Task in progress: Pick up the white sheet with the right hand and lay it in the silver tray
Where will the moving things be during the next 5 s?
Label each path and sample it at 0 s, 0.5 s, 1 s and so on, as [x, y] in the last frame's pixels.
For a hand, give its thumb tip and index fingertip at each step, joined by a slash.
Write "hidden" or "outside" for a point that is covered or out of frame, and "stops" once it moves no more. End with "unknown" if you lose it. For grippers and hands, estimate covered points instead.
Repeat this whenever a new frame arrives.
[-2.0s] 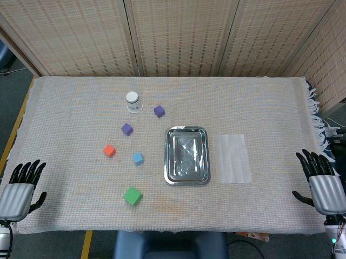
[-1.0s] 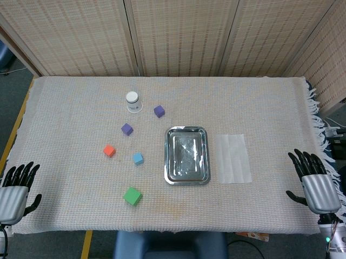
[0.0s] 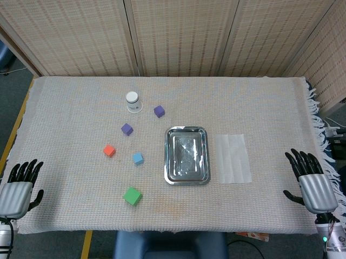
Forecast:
white sheet: [233, 159] [233, 159] [233, 159] [233, 159] [233, 159] [233, 159] [233, 159] [233, 159] [233, 158] [229, 153] [227, 150]
left robot hand: [42, 190]/[43, 162] [43, 188]/[45, 167] [40, 191]/[38, 164] [39, 192]/[35, 163] stops
right robot hand: [284, 191]/[286, 153] [280, 191]/[281, 156] [271, 192]/[268, 167] [259, 193]/[256, 177] [261, 189]/[256, 170] [257, 188]/[251, 165] [252, 188]/[244, 164] [248, 186]/[240, 164] [244, 179]/[237, 162] [240, 171]/[235, 160] [237, 166]/[234, 161]

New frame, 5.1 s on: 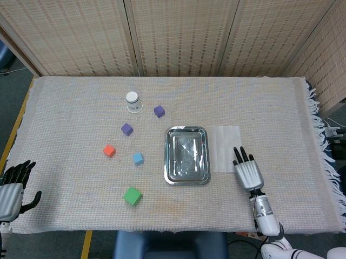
white sheet: [226, 149] [225, 148] [224, 146] [221, 143] [215, 140] [201, 131] [182, 142] [179, 149] [183, 155] stops
right robot hand: [237, 166]/[234, 161] [237, 164]/[235, 160] [236, 160]/[234, 155] [233, 149]/[232, 142] [227, 135]/[228, 126] [216, 125]/[217, 115] [195, 139]/[194, 130] [191, 154]/[188, 147] [195, 165]/[191, 158] [201, 169]/[194, 152] [211, 172]/[205, 154]

